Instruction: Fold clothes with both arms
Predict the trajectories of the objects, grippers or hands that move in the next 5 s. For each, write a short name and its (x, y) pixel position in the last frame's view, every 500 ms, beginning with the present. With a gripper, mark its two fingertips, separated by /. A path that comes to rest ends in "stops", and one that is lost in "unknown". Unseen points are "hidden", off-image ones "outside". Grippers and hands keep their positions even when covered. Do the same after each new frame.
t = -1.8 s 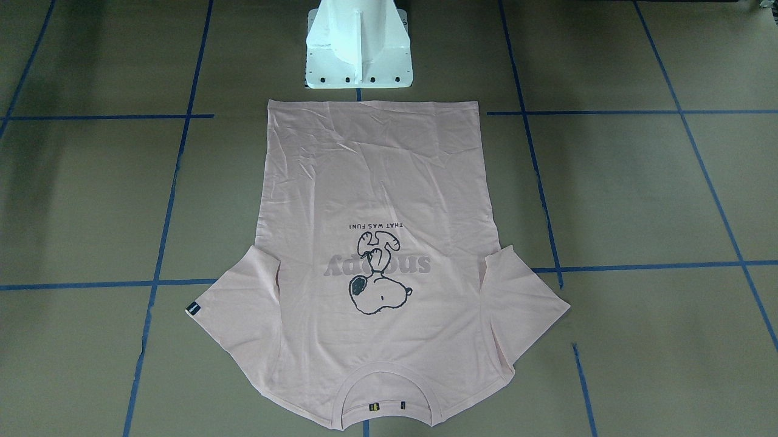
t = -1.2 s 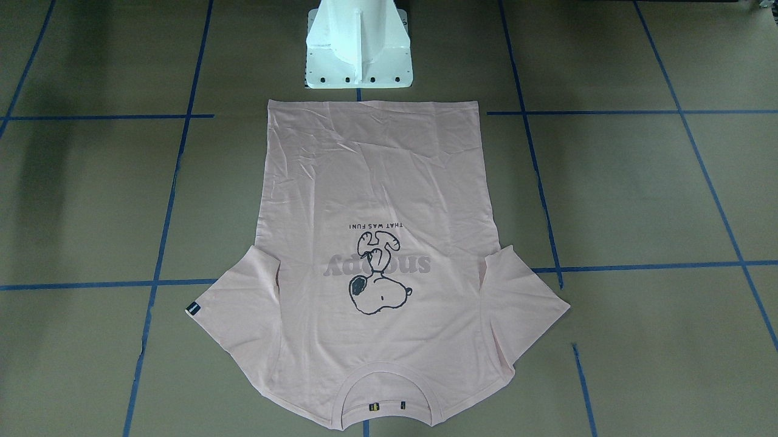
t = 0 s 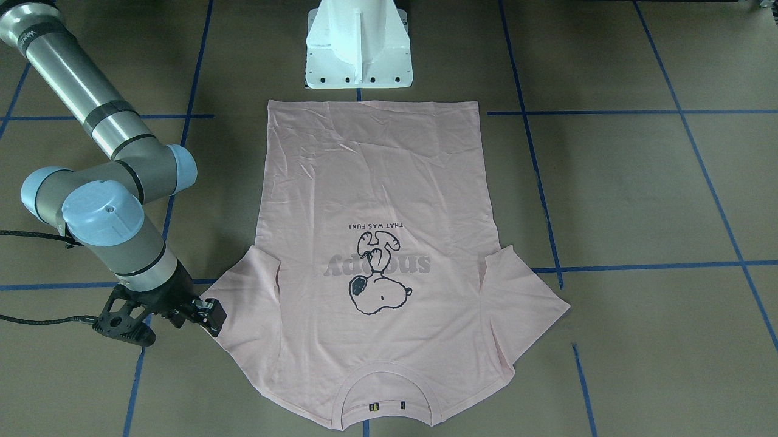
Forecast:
robot's left gripper: outside outside outside outside outside outside outside outside outside outside (742, 213)/(700, 194)
robot's right gripper: (217, 336)/(184, 328) (203, 331)/(174, 322) (198, 322)/(177, 316) (201, 319)/(180, 313) (200, 318)/(181, 312) (193, 316)/(188, 314) (204, 315)/(203, 315) (267, 310)/(266, 310) (288, 329)/(287, 328) (310, 328)/(287, 323) (304, 292)/(257, 289)

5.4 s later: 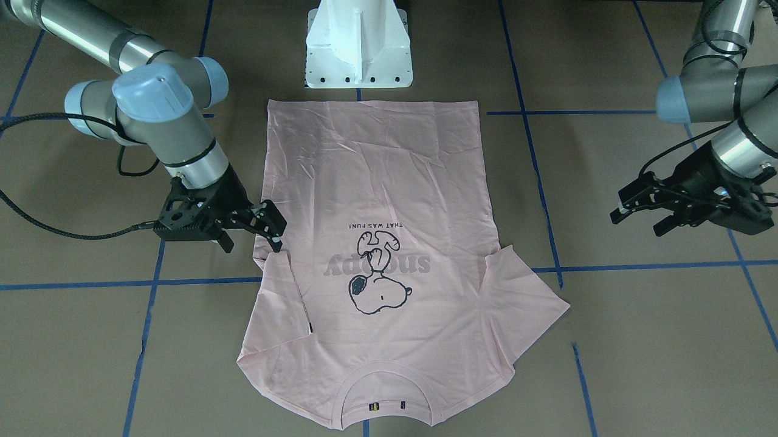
robot's left gripper: (652, 235)/(611, 223) (632, 250)/(592, 245) (608, 302)/(566, 304) (587, 318)/(549, 320) (578, 317)/(549, 317) (574, 314)/(553, 314) (573, 313)/(555, 313) (560, 310)/(559, 310) (525, 292)/(525, 292) (474, 300)/(474, 300) (459, 322)/(458, 322)
robot's right gripper: (278, 246)/(233, 248) (275, 195)/(231, 202) (247, 194)/(202, 204) (243, 195)/(197, 205) (242, 198)/(195, 208) (242, 200)/(195, 209) (244, 202)/(197, 211) stops

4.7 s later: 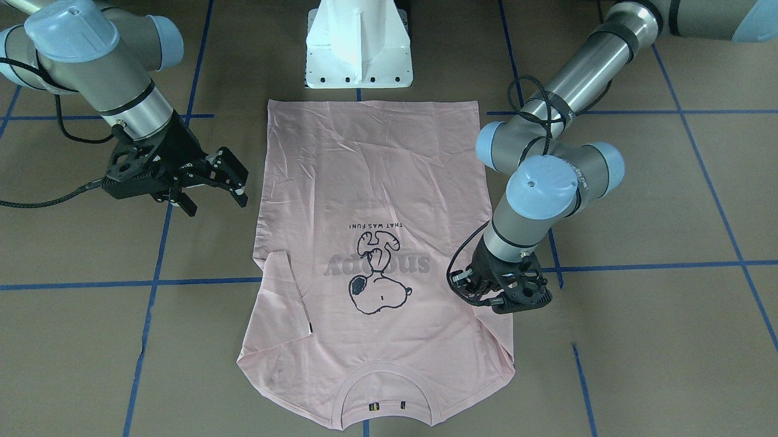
robot's left gripper: (464, 310)/(464, 310) (457, 326)/(457, 326) (470, 319)/(451, 320) (503, 305)/(457, 297) (605, 333)/(543, 312) (661, 336)/(592, 312) (681, 332)/(619, 316) (677, 319)/(621, 306) (658, 308)/(606, 294) (647, 301)/(597, 286) (643, 298)/(594, 284)
robot's right gripper: (245, 205)/(198, 214) (249, 205)/(202, 214) (251, 206)/(204, 215) (247, 209)/(200, 217) (247, 213)/(200, 221) (268, 204)/(222, 213) (306, 179)/(263, 186) (328, 147)/(290, 147) (315, 125)/(283, 117) (291, 114)/(264, 104) (285, 110)/(260, 100)

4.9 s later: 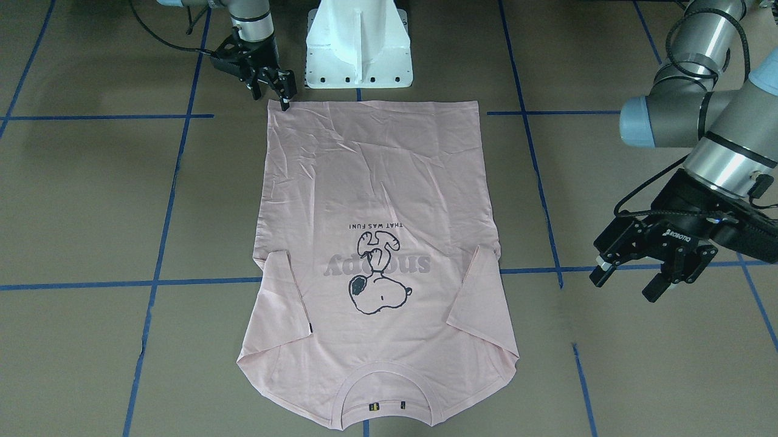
robot's left gripper: (644, 299)/(595, 284) (643, 298)/(594, 283) (636, 290)/(589, 277) (614, 250)/(573, 238) (550, 187)/(519, 183) (497, 128)/(470, 134) (485, 105)/(462, 114) (481, 102)/(462, 110) (470, 106)/(469, 106) (455, 76)/(454, 76) (449, 65)/(449, 65)
robot's right gripper: (285, 111)/(260, 101) (279, 108)/(267, 103) (280, 108)/(270, 104) (275, 108)/(274, 108) (278, 103)/(277, 102) (280, 98)/(279, 97) (280, 97)/(279, 97) (280, 97)/(279, 97) (280, 97)/(279, 97) (263, 80)/(262, 80) (251, 78)/(250, 78)

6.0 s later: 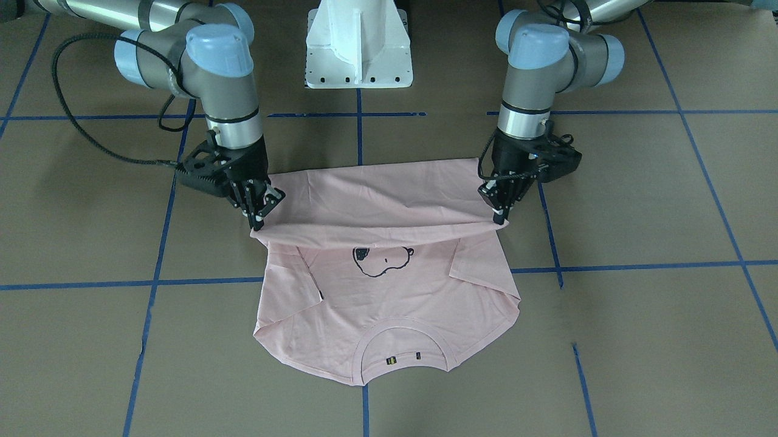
pink Snoopy T-shirt: (383, 266) (388, 275) (390, 279) stops
robot's left gripper: (506, 232)/(506, 232) (531, 269)/(531, 269) (526, 294)/(526, 294) (526, 299)/(525, 300) (524, 300)/(520, 301) (527, 298)/(517, 302) (524, 294)/(513, 297) (524, 295)/(515, 298) (529, 294)/(520, 297) stops
robot's right gripper: (257, 244)/(256, 243) (263, 305)/(262, 305) (269, 323)/(268, 323) (270, 334)/(269, 334) (267, 337)/(266, 337) (275, 344)/(252, 334) (292, 306)/(251, 293) (297, 231)/(263, 218) (299, 210)/(269, 195) (287, 211)/(260, 196) (281, 214)/(259, 201)

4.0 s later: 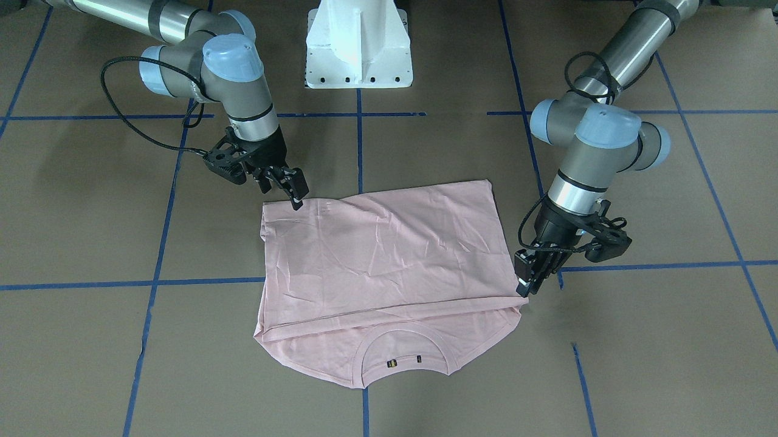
pink Snoopy T-shirt: (390, 282) (390, 282) (390, 282) (386, 278) (377, 271) (368, 264) (355, 247) (335, 219) (316, 190) (304, 174) (304, 174)
robot's left gripper: (530, 294)/(521, 297) (531, 293)/(521, 296) (531, 293)/(522, 296) (531, 293)/(522, 296) (531, 293)/(522, 295) (529, 289)/(518, 292) (518, 267)/(503, 269) (492, 235)/(476, 236) (459, 194)/(442, 196) (449, 150)/(428, 156) (437, 140)/(416, 148)
robot's right gripper: (298, 210)/(269, 194) (286, 211)/(260, 196) (281, 214)/(259, 201) (277, 215)/(258, 204) (270, 212)/(266, 209) (264, 204)/(264, 204) (248, 127)/(248, 127) (247, 64)/(246, 64) (254, 65)/(237, 60) (280, 103)/(245, 92) (277, 139)/(240, 127)

